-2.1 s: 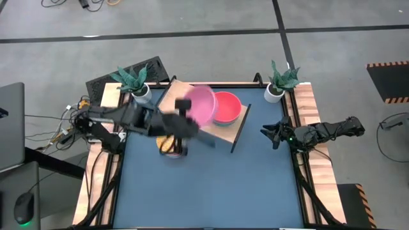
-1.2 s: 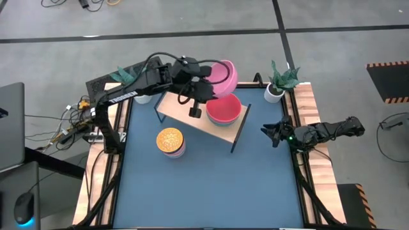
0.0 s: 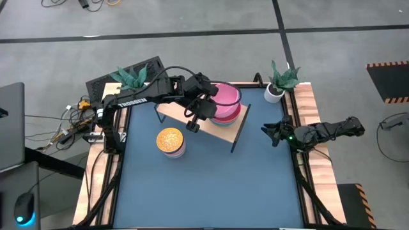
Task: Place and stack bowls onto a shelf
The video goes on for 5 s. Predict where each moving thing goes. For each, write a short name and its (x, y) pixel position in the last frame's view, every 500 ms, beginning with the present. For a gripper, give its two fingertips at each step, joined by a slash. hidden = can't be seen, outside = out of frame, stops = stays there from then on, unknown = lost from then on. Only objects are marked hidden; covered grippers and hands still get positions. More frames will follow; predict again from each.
robot's left gripper: (216, 116)/(216, 116) (217, 111)/(215, 115) (221, 104)/(219, 110) (227, 91)/(228, 98) (230, 106)/(230, 107) (229, 109)/(229, 109) (225, 102)/(225, 102) (200, 106)/(200, 106) (172, 108)/(173, 113) (153, 129)/(154, 136) (163, 139)/(162, 146)

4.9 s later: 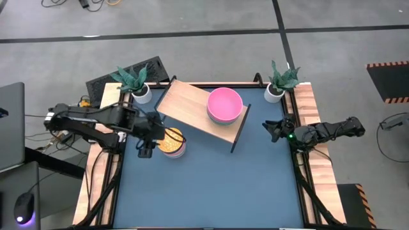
yellow patterned bowl: (170, 141) (170, 141) (169, 140) (168, 138) (172, 125) (181, 101) (181, 99) stops
robot's left gripper: (162, 137)/(160, 144) (164, 145)/(161, 152) (165, 149)/(164, 152) (165, 152)/(165, 152) (172, 139)/(172, 139) (181, 113)/(181, 113) (179, 107)/(179, 107) (178, 108)/(178, 109) (178, 106)/(177, 110) (178, 103)/(177, 111) (176, 97)/(176, 106)

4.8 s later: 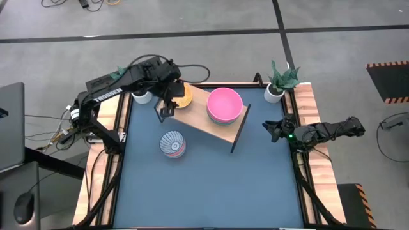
blue and white striped bowl: (172, 143) (172, 143) (172, 143) (172, 143) (172, 143) (173, 142) (169, 130) (171, 96) (176, 89) (179, 91) (179, 93)
robot's left gripper: (179, 97)/(179, 106) (165, 116)/(168, 123) (171, 140)/(172, 148) (174, 147)/(176, 155) (177, 151)/(177, 154) (175, 155)/(175, 155) (172, 146)/(172, 146) (173, 112)/(173, 112) (175, 104)/(175, 104) stops

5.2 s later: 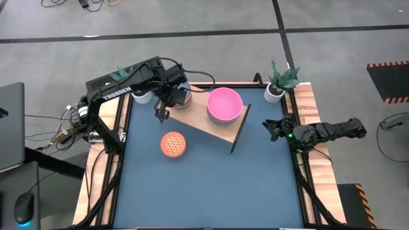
robot's left gripper: (175, 104)/(175, 104) (176, 105)/(176, 105) (176, 106)/(176, 106) (176, 104)/(175, 106) (175, 101)/(174, 105) (176, 93)/(175, 99) (182, 93)/(182, 93) (189, 90)/(189, 90) (185, 93)/(185, 93) (185, 100)/(185, 100) (181, 101)/(181, 101)

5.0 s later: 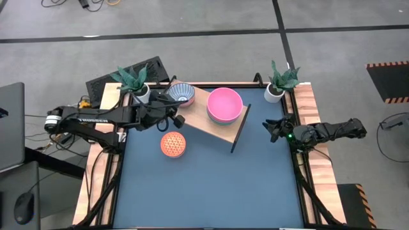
robot's left gripper: (181, 101)/(181, 101) (183, 98)/(183, 98) (183, 101)/(183, 101) (190, 99)/(190, 99) (183, 91)/(183, 91) (177, 83)/(177, 83) (175, 83)/(175, 83) (179, 75)/(179, 75) (182, 114)/(182, 115) (170, 142)/(169, 148) (172, 153)/(170, 159)

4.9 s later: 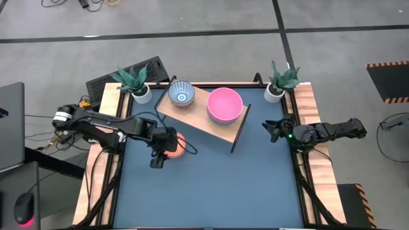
orange patterned bowl: (173, 144) (173, 144) (173, 145) (172, 139) (172, 118) (171, 97) (175, 93) (179, 89) (181, 88) stops
robot's left gripper: (172, 152)/(170, 159) (171, 157)/(170, 162) (171, 159)/(171, 160) (172, 155)/(172, 155) (169, 153)/(169, 153) (173, 114)/(173, 114) (175, 100)/(175, 100) stops

